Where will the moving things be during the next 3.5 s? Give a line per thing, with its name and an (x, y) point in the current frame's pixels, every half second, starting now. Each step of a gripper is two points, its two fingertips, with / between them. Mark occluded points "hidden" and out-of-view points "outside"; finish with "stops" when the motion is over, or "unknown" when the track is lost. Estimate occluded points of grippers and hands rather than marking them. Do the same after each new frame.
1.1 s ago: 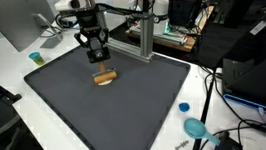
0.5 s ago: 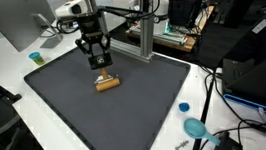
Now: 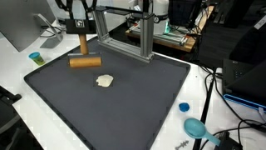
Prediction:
wooden roller with black mount: (84, 45) (87, 18) (104, 18) (117, 20) (114, 20) (121, 18) (129, 18) (133, 21)
gripper: (74, 25)/(87, 25) outside outside outside outside/(113, 1) outside outside/(130, 0) (127, 1)/(135, 2)

